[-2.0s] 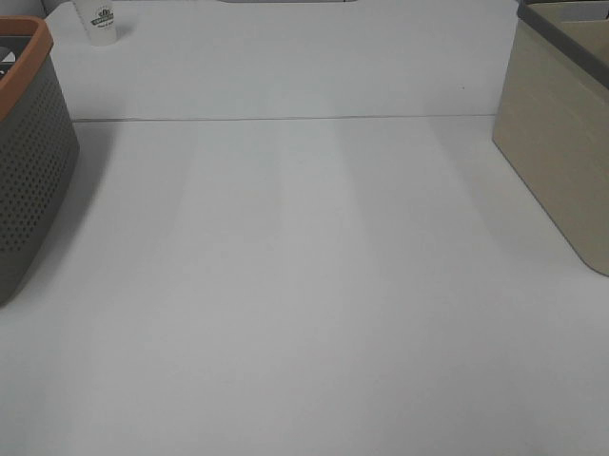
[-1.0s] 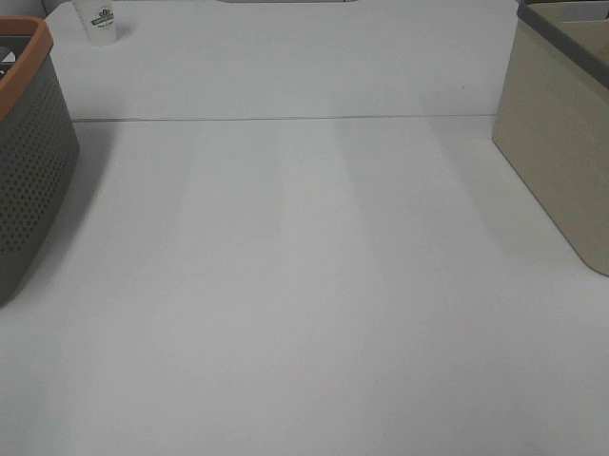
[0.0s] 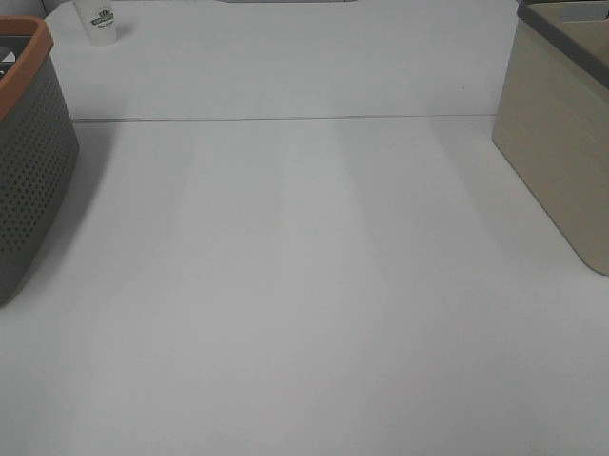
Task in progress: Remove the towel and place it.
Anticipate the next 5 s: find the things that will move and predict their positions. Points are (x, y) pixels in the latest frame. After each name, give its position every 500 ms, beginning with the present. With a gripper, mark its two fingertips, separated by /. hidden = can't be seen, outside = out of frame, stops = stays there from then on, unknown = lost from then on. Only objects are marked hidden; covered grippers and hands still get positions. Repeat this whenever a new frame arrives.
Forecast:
grey perforated basket with orange rim: (29, 150) (29, 150) (29, 150) (30, 150) (32, 146) (34, 141) (36, 137) (39, 133) (39, 133) (36, 145) (33, 153)

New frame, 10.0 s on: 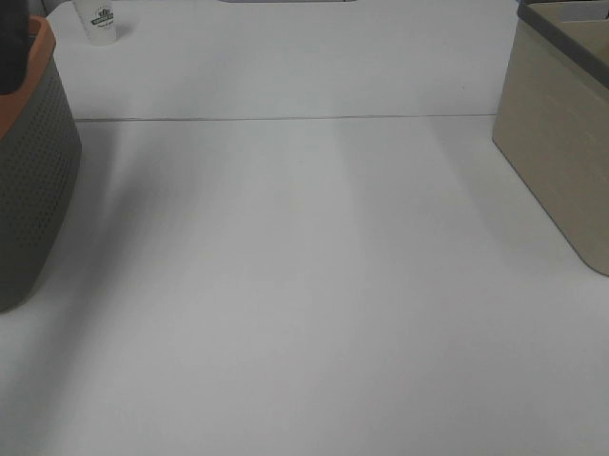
dark grey towel: (12, 46) (245, 22) (241, 127) (253, 142) (270, 141) (272, 129) (267, 123) (266, 122) (264, 121) (256, 120) (269, 115)
right gripper: outside outside outside outside outside (449, 145)/(506, 114) (355, 166)/(393, 133) (259, 184)/(288, 155) (235, 185)/(261, 160) (242, 172)/(247, 165) (281, 154)/(284, 148)

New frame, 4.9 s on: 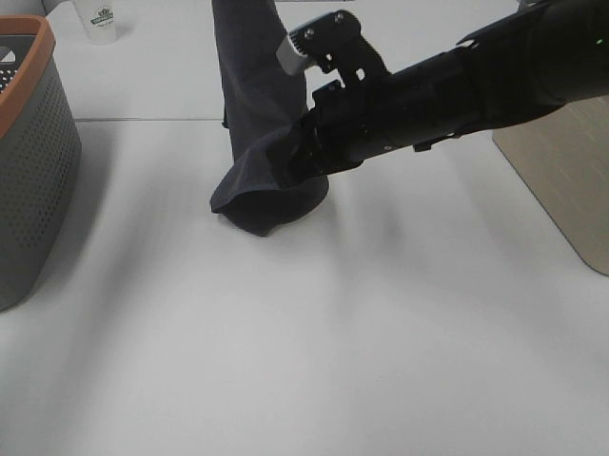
dark grey towel: (267, 118) (280, 95) (314, 91) (292, 88) (303, 73) (320, 57) (326, 104) (328, 150) (333, 195) (336, 212) (346, 216)
left gripper: outside outside outside outside outside outside (245, 67)/(245, 60) (249, 120)/(249, 112) (254, 192)/(254, 185) (251, 213)/(251, 205) (264, 153)/(264, 145)
right gripper: (267, 157)/(270, 151) (368, 135)/(370, 130) outside outside outside outside (424, 127)/(425, 121) (427, 178)/(429, 171) (429, 256)/(430, 249) (422, 282)/(431, 266) (422, 276)/(449, 266)

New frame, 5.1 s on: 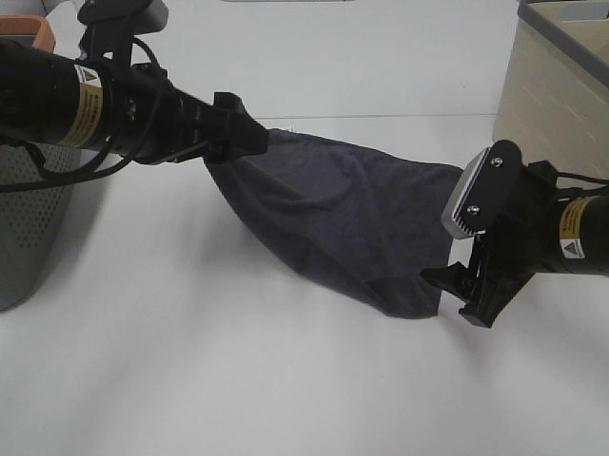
dark grey towel: (347, 217) (338, 223) (333, 224) stops
left gripper: (265, 144)/(265, 136) (224, 231)/(224, 222) (222, 170)/(222, 162) (252, 48)/(252, 39) outside outside outside outside outside outside outside
right gripper: (422, 276)/(451, 266) (429, 250)/(458, 243) (436, 205)/(466, 196) (480, 79)/(508, 71) outside outside outside outside outside outside outside

